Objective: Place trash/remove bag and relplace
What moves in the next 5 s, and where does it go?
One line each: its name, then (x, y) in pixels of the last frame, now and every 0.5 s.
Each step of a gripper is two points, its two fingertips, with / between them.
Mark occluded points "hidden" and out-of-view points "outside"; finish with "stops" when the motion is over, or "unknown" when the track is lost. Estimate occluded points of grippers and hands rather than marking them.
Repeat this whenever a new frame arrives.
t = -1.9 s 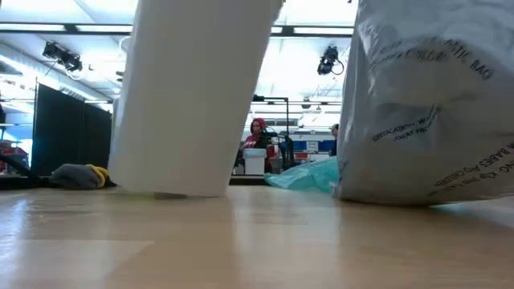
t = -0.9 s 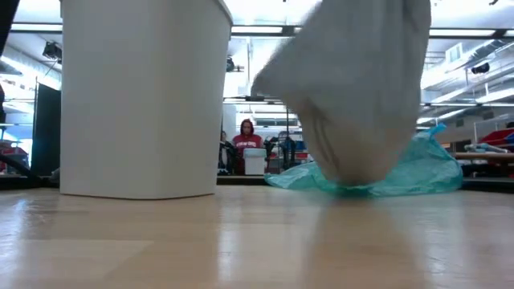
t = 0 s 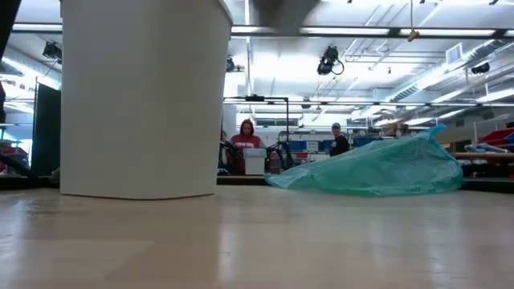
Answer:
white plastic trash bag: (289, 6) (345, 108) (343, 110) (341, 111) (342, 112) (346, 111) (348, 111) stops
robot's left gripper: outside (311, 9)/(311, 9) outside outside outside outside outside outside outside outside outside
robot's right gripper: outside outside (340, 21)/(340, 21) (338, 12)/(339, 13) outside/(359, 1) outside outside outside outside outside (494, 15)/(494, 16)

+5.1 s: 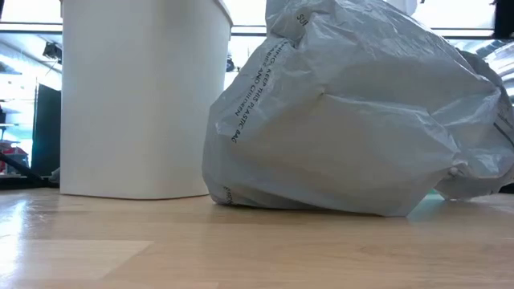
white plastic trash bag: (352, 111) (351, 112) (346, 114) (327, 97) (276, 82) (310, 87) (317, 104) (315, 108) (320, 106) (298, 117) (290, 121)
robot's left gripper: outside outside outside outside outside outside (278, 20)/(278, 19) (231, 55)/(231, 54) (224, 62)/(224, 61) stops
robot's right gripper: (508, 30)/(510, 31) outside (478, 167)/(493, 166) outside outside outside outside outside outside (407, 38)/(417, 45) (355, 26)/(362, 31)

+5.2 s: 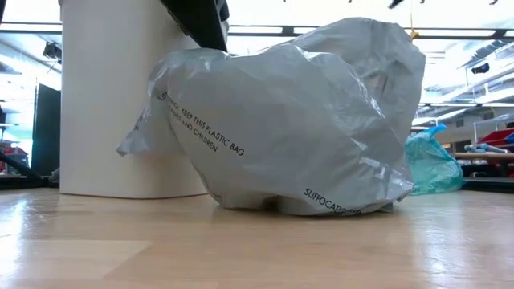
white plastic trash bag: (291, 120) (292, 120) (294, 118) (297, 117) (300, 115) (322, 107) (356, 97) (383, 92) (405, 92) (419, 83) (400, 75)
robot's left gripper: (222, 65)/(222, 65) (225, 66)/(225, 66) (226, 66)/(226, 66) (228, 65)/(228, 64) (232, 63)/(232, 63) (221, 118)/(221, 118) (222, 125)/(222, 125) (219, 125)/(219, 125) outside outside outside
robot's right gripper: outside/(386, 5) (426, 26)/(435, 35) (428, 41)/(438, 51) (407, 53)/(416, 61) (402, 6)/(403, 6) outside outside outside outside outside outside

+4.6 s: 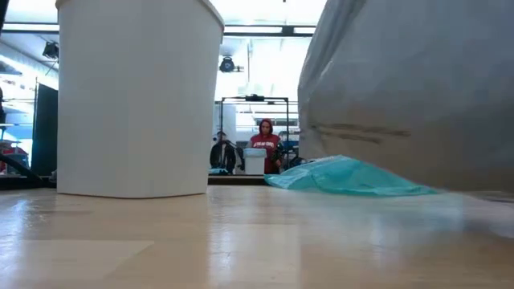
white plastic trash bag: (422, 80) (395, 74) (377, 81) (361, 92) (426, 111) (469, 149) (503, 170) (494, 120) (482, 86) (475, 111) (482, 120)
robot's right gripper: outside outside outside outside outside outside outside outside outside outside outside/(424, 6)

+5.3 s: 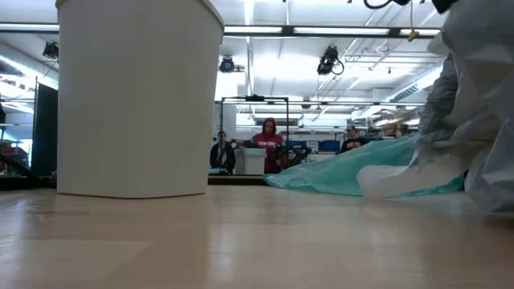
white plastic trash bag: (482, 120) (480, 122) (479, 124) (477, 124) (457, 120) (437, 115) (418, 111) (416, 113) (418, 119) (428, 127) (429, 128)
robot's left gripper: outside outside outside outside outside outside outside (322, 50)/(323, 49) (315, 57)/(315, 57) (319, 54)/(320, 54) (322, 52)/(322, 52)
robot's right gripper: (445, 11)/(460, 17) (415, 68)/(427, 68) (414, 84)/(423, 84) (408, 89)/(415, 90) (363, 86)/(370, 88) (338, 74)/(344, 77) (287, 15)/(291, 21) (296, 7)/(300, 14) (339, 23)/(341, 26) (360, 35)/(369, 48) (394, 60)/(417, 66)

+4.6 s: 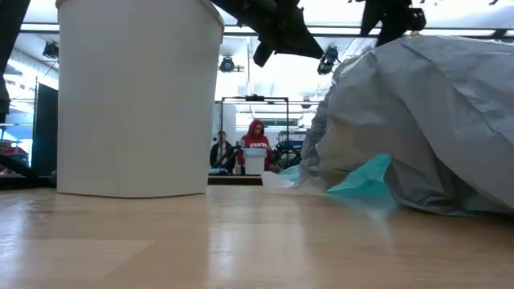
white plastic trash bin: (137, 92) (137, 92) (137, 92) (137, 92) (137, 92) (137, 92) (137, 92) (137, 92) (137, 92) (137, 92) (148, 92)
teal plastic bag: (377, 169) (377, 169) (377, 169) (377, 169) (377, 169) (375, 171) (373, 170) (333, 124) (299, 47) (261, 13) (264, 5)
robot's left gripper: (320, 53)/(321, 53) (322, 41)/(322, 40) outside outside outside outside outside outside outside (139, 23)/(139, 23) (121, 58)/(121, 58)
robot's right gripper: (362, 35)/(374, 52) (393, 66)/(421, 68) (418, 103)/(446, 98) (405, 119)/(433, 117) (407, 123)/(434, 121) (402, 143)/(426, 141) (397, 150)/(398, 150) (343, 50)/(343, 50) outside outside outside

